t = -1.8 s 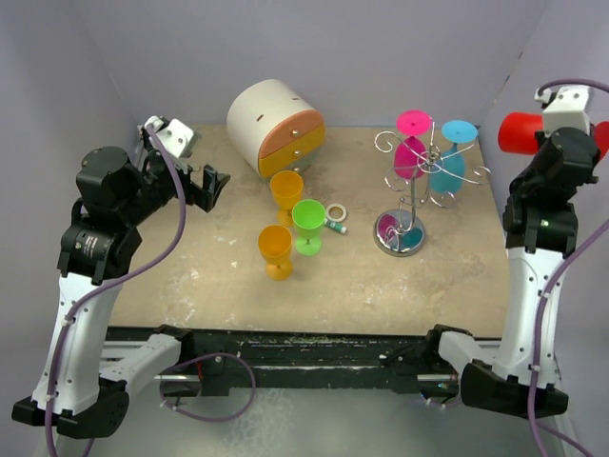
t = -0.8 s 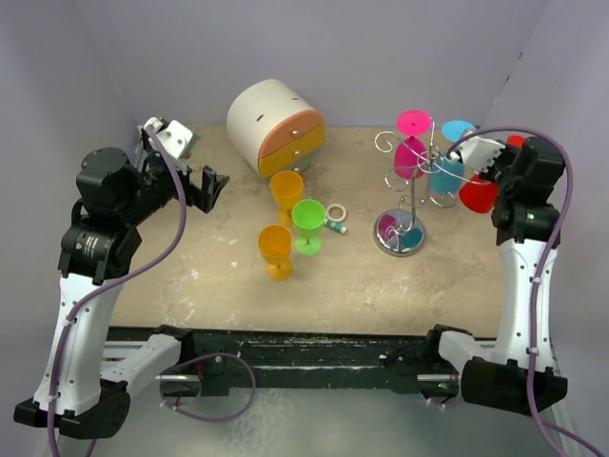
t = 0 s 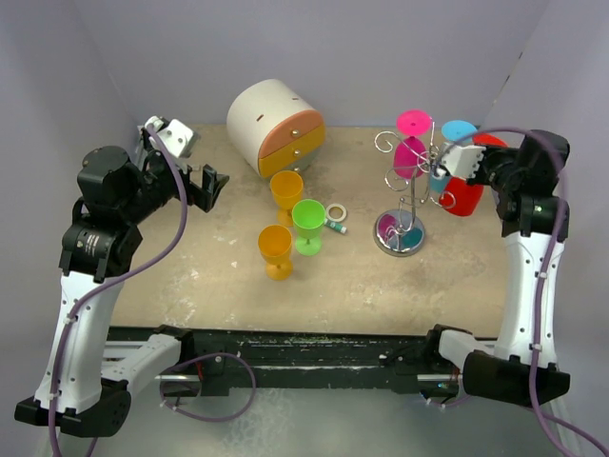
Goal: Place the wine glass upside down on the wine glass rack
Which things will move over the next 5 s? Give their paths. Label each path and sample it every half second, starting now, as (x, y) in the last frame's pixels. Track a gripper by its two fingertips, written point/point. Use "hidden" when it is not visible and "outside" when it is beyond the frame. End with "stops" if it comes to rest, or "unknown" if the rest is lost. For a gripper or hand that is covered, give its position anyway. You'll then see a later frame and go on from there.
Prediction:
red wine glass: (470, 182) (460, 195) (457, 200) (458, 204) (465, 207) (473, 202) (465, 197) stops
robot's right gripper: (496, 148)/(496, 148) (483, 160)/(483, 160) (480, 164)/(480, 164) (483, 169)/(483, 169) (493, 172)/(493, 172) (502, 170)/(502, 170) (492, 165)/(492, 164) (484, 169)/(485, 166) (477, 171)/(479, 164) (468, 175)/(471, 165) (461, 177)/(469, 157)

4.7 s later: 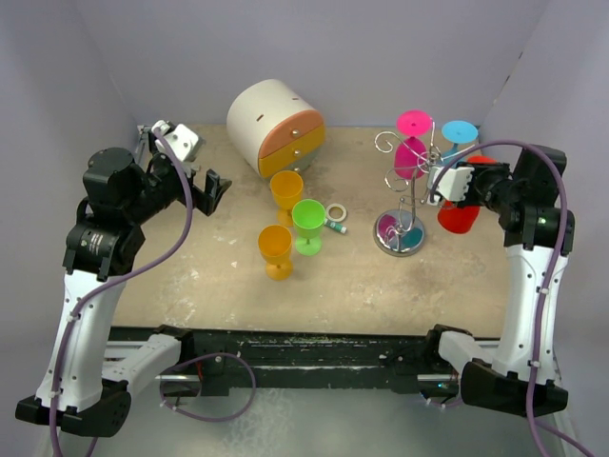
orange wine glass: (286, 196) (286, 196) (286, 196) (286, 196) (286, 196) (279, 192) (265, 184) (238, 166) (255, 144) (273, 141) (273, 139)
robot's left gripper: (196, 153)/(231, 180) (199, 157)/(232, 183) (214, 169)/(243, 194) (237, 159)/(264, 174) (265, 170)/(286, 180) (276, 178)/(280, 180) (260, 170)/(260, 170) (224, 148)/(224, 148) (230, 118)/(230, 118) (255, 117)/(255, 117) (254, 114)/(254, 114)
robot's right gripper: (465, 175)/(469, 164) (462, 175)/(473, 152) (477, 151)/(510, 123) (448, 148)/(484, 122) (440, 152)/(472, 127) (438, 154)/(469, 129) (438, 154)/(470, 129) (435, 155)/(468, 128) (395, 142)/(414, 119) (336, 139)/(347, 126) (316, 146)/(322, 140)

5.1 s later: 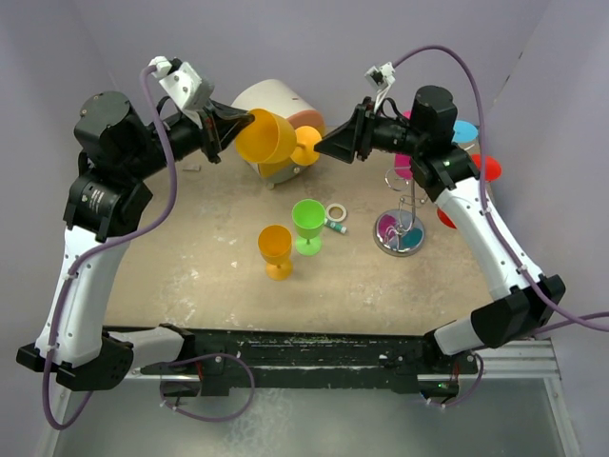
orange wine glass: (273, 139) (274, 140) (287, 148) (325, 146) (353, 158) (367, 171) (382, 166) (385, 158) (376, 157) (368, 159) (365, 166)
robot's left gripper: (253, 114)/(253, 114) (254, 113)/(256, 115) (231, 111)/(249, 129) (178, 97)/(223, 125) (182, 109)/(225, 135) (182, 110)/(225, 136) (183, 111)/(225, 136) (183, 111)/(225, 136) (185, 111)/(226, 136) stops
robot's right gripper: (315, 146)/(321, 140) (312, 144)/(312, 144) (331, 134)/(331, 134) (381, 118)/(381, 118) (402, 124)/(402, 124) (401, 146)/(401, 146) (414, 140)/(414, 140) (411, 133)/(411, 133) (402, 131)/(402, 131) (392, 133)/(392, 133) (385, 139)/(385, 139)

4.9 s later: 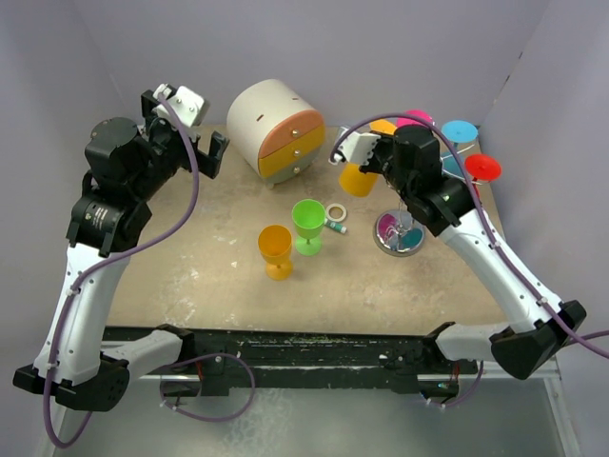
orange wine glass: (364, 164) (369, 172) (373, 173) (377, 172) (379, 168) stops
orange wine glass: (276, 250) (276, 250) (276, 250) (276, 250) (276, 250) (276, 250) (276, 250) (276, 250) (265, 252) (242, 255) (231, 228)
robot's left gripper: (187, 113)/(228, 138) (190, 115)/(230, 141) (190, 115)/(230, 141) (192, 117)/(231, 143) (195, 122)/(233, 148) (214, 140)/(246, 168) (259, 186)/(274, 215) (271, 219)/(277, 236) (271, 235)/(271, 236) (247, 239)/(247, 239) (228, 209)/(228, 209)
robot's right gripper: (385, 136)/(385, 136) (388, 145)/(388, 145) (392, 148)/(393, 147) (396, 154)/(398, 150) (405, 157)/(409, 147) (413, 164)/(420, 150) (419, 153)/(435, 134) (415, 160)/(432, 139) (412, 164)/(428, 141) (415, 163)/(432, 141) (396, 167)/(416, 139)

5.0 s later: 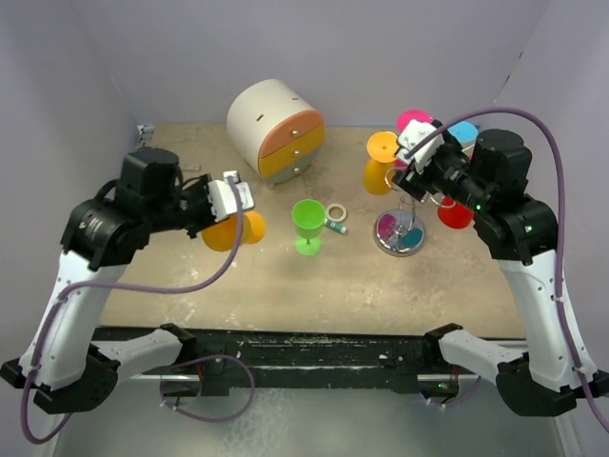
orange wine glass: (230, 229) (266, 180) (276, 158) (276, 154) (278, 154) (298, 163) (350, 198) (385, 216) (398, 212) (399, 204) (388, 203)
robot's left gripper: (228, 209)/(228, 209) (248, 156)/(248, 156) (253, 137)/(253, 137) (254, 133)/(254, 133) (256, 133)/(257, 134) (228, 123)/(248, 149) (203, 125)/(236, 161) (204, 131)/(238, 167) (206, 133)/(239, 169) stops
robot's right gripper: (395, 168)/(416, 139) (349, 172)/(364, 145) (330, 161)/(340, 145) (321, 157)/(325, 151) (323, 147)/(323, 147) (346, 140)/(346, 140) (393, 160)/(393, 160) (422, 183)/(422, 183) (429, 184)/(429, 184) (419, 169)/(419, 169) (406, 168)/(406, 168)

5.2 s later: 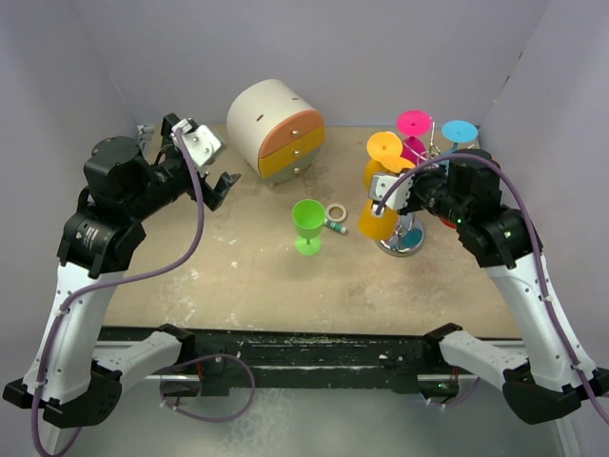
robot's left gripper: (207, 137)/(240, 173) (207, 137)/(240, 173) (210, 141)/(242, 176) (211, 142)/(242, 177) (211, 142)/(242, 178) (211, 142)/(242, 178) (215, 145)/(245, 181) (231, 156)/(257, 189) (273, 169)/(293, 191) (296, 189)/(309, 203) (305, 212)/(308, 215)
robot's right gripper: (402, 170)/(402, 170) (397, 172)/(397, 172) (402, 177)/(402, 177) (412, 181)/(412, 181) (412, 184)/(413, 181) (414, 192)/(418, 177) (413, 208)/(425, 168) (413, 219)/(431, 176) (440, 163)/(485, 132) (450, 152)/(498, 127) (450, 152)/(499, 126)

